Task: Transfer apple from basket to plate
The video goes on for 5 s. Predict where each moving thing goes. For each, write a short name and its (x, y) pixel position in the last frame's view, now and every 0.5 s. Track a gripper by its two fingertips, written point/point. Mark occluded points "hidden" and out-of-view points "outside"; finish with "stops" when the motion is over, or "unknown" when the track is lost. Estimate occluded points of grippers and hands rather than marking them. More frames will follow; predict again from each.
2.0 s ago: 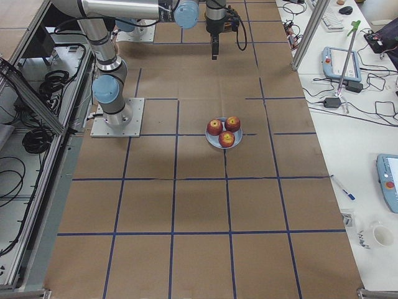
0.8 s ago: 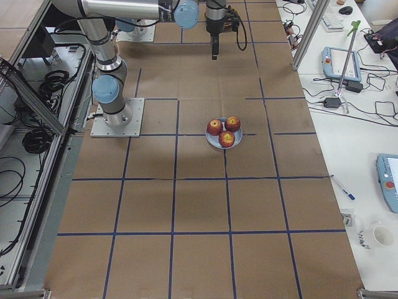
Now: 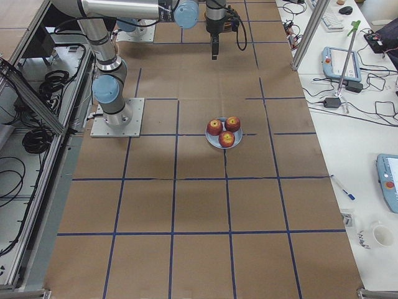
red-yellow apple: hidden hidden hidden hidden hidden hidden (222, 37) (222, 52) (222, 64) stops
right gripper: outside outside outside (221, 15)/(221, 10) (222, 15)/(222, 11) (222, 26)/(222, 22) (223, 40)/(223, 35) (223, 55)/(223, 49) (223, 62)/(223, 56) (225, 35)/(225, 31) outside

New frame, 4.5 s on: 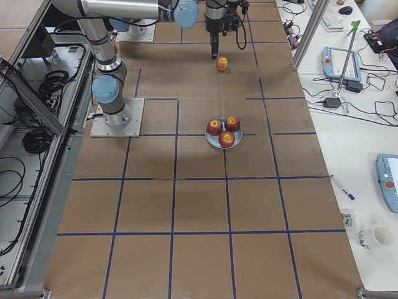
red-yellow apple: (222, 64) (222, 64) (222, 64) (222, 64) (222, 64) (222, 64) (225, 65) (230, 67) (229, 89) (227, 116) (226, 120)
left gripper: (214, 59)/(214, 54) (217, 58)/(217, 54) (219, 58)/(219, 53) (221, 58)/(221, 53) (221, 63)/(221, 57) (221, 68)/(221, 62) (225, 71)/(225, 64) (230, 73)/(230, 67) (230, 96)/(230, 88) (229, 124)/(228, 115) (227, 127)/(226, 119)

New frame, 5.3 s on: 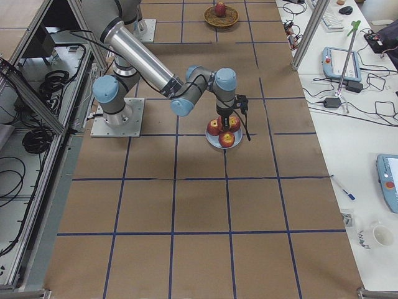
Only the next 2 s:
left gripper: (226, 130)/(225, 121) (226, 110)/(225, 103) (225, 91)/(225, 85) (223, 73)/(223, 67) (215, 59)/(215, 54)

